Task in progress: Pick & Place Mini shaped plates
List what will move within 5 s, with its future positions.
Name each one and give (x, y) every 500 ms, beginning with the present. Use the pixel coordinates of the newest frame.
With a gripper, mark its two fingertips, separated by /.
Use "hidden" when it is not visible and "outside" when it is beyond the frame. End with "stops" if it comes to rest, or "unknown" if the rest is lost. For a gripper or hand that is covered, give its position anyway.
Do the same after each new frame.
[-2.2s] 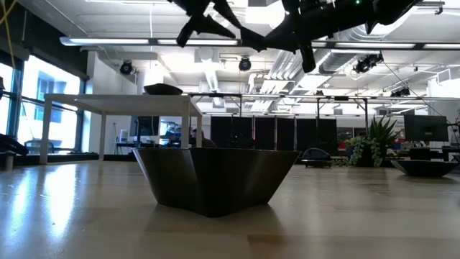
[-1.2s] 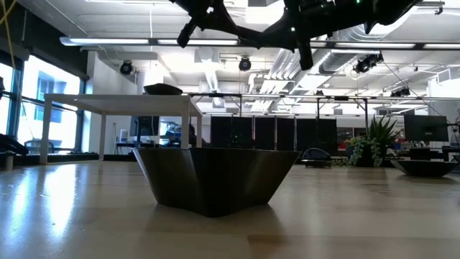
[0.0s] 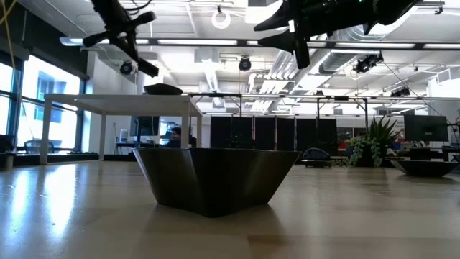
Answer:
small black angular dish: (147, 68) (128, 73) (126, 83) (124, 94) hidden hidden hidden hidden hidden hidden hidden
robot's left gripper: (139, 62)/(139, 62) (120, 65)/(120, 65) (124, 86)/(124, 86) (122, 89)/(122, 89) (123, 91)/(125, 89) (126, 79)/(128, 78) (148, 67)/(149, 67) (159, 57)/(159, 57) (160, 59)/(160, 59) (157, 54)/(157, 54) (155, 53)/(155, 53)
robot's right gripper: (255, 29)/(258, 40) (255, 23)/(257, 35) (262, 15)/(262, 28) (265, 15)/(265, 27) (265, 14)/(265, 27) (266, 17)/(266, 29) (269, 42)/(269, 43) (307, 61)/(307, 63) (440, 69)/(432, 82) outside outside

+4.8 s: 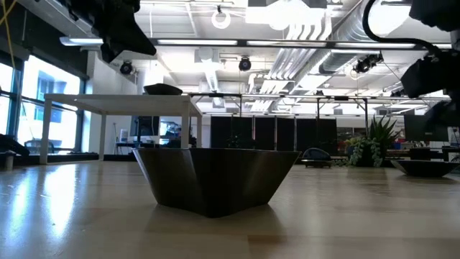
black faceted mini bowl: hidden hidden hidden hidden hidden (375, 138) (262, 123) hidden hidden hidden hidden
robot's left gripper: (155, 53)/(155, 53) (156, 53)/(156, 53) (156, 53)/(156, 53) (155, 52)/(155, 52) (155, 52)/(155, 52) (153, 55)/(153, 55) (153, 55)/(153, 55) (153, 54)/(153, 54) (154, 81)/(154, 81) (173, 124)/(179, 119) (169, 157)/(176, 155)
robot's right gripper: outside outside (432, 101)/(432, 102) outside outside (353, 99)/(353, 100) (235, 140)/(235, 140) (211, 137)/(215, 140) (258, 93)/(258, 94) (302, 88)/(302, 88) (303, 80)/(303, 81)

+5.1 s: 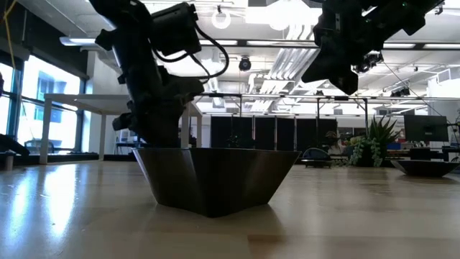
black faceted mini bowl: hidden (208, 150) (224, 38) (180, 60) (174, 85) (169, 91) (166, 91) hidden hidden hidden hidden
robot's left gripper: (169, 160)/(175, 158) (181, 140)/(181, 140) (205, 38)/(205, 38) (164, 60)/(164, 60) (161, 81)/(161, 81) (158, 90)/(158, 89) (157, 90)/(159, 88) (167, 71)/(168, 70) (216, 29)/(216, 29) (225, 25)/(225, 25) (227, 22)/(227, 22)
robot's right gripper: (303, 80)/(303, 80) (303, 80)/(303, 80) (302, 80)/(303, 80) (303, 80)/(303, 80) (303, 80)/(303, 80) (302, 81)/(302, 81) (302, 81)/(302, 81) (302, 81)/(302, 81) (313, 74)/(313, 75) (363, 112)/(361, 116) (393, 153)/(383, 157)

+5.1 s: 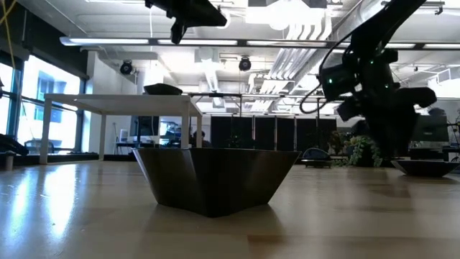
glossy black rounded dish: (425, 168) (419, 167) (413, 166) (364, 137) (278, 54) (258, 4) hidden hidden hidden (188, 38) (169, 64)
robot's left gripper: (226, 23)/(226, 23) (226, 23)/(227, 23) (224, 19)/(224, 19) (221, 23)/(221, 22) (221, 14)/(224, 7) (224, 2)/outside outside outside outside (169, 40)/(169, 40) (155, 64)/(155, 64)
robot's right gripper: (403, 157)/(392, 161) (404, 164)/(400, 166) (399, 157)/(398, 157) (358, 131)/(358, 131) (288, 54)/(288, 54) (272, 5)/(273, 5) outside outside outside outside outside

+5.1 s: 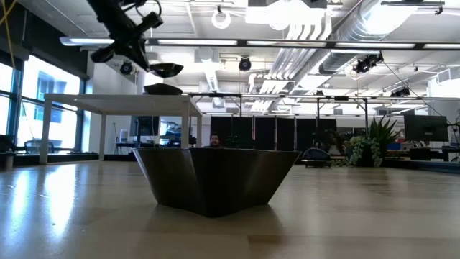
glossy black rounded dish: (165, 70) (167, 78) (165, 88) stops
robot's left gripper: (150, 71)/(150, 71) (150, 78)/(150, 78) (147, 85)/(151, 83) (143, 76)/(151, 71) (168, 41)/(168, 41) (183, 26)/(183, 26) stops
robot's right gripper: outside outside outside outside (294, 75)/(295, 76) (325, 143)/(332, 146) (326, 159)/(332, 161) (326, 160)/(330, 161) (318, 132)/(323, 134) (322, 159)/(326, 160) (320, 160)/(320, 160)

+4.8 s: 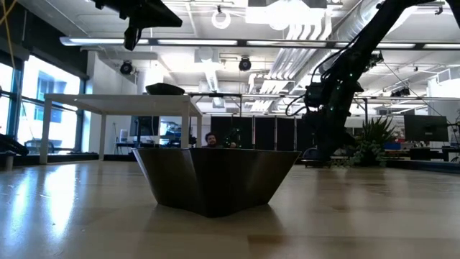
flat black rectangular mini plate: (318, 163) (315, 163) (314, 163) (308, 151) (281, 89) (261, 44) (258, 33) (249, 32) (239, 32) (205, 36) (167, 40)
potted green plant: (369, 146) (369, 146) (374, 148) (386, 150) stops
robot's left gripper: (182, 24)/(182, 24) (182, 23)/(182, 23) (182, 22)/(182, 22) (182, 22)/(182, 22) (193, 26)/(195, 18) (211, 23)/(216, 14) (240, 18)/(245, 10) (244, 23)/(246, 20) (232, 32)/(232, 31) (191, 34)/(191, 34) (162, 34)/(162, 34)
robot's right gripper: (319, 159)/(321, 160) (318, 159)/(319, 159) (317, 162)/(319, 163) (315, 152)/(315, 152) (290, 89)/(290, 89) (269, 41)/(269, 41) (266, 30)/(266, 31) (263, 24)/(263, 24) (263, 19)/(266, 26) (296, 37)/(297, 38) (309, 55)/(309, 55)

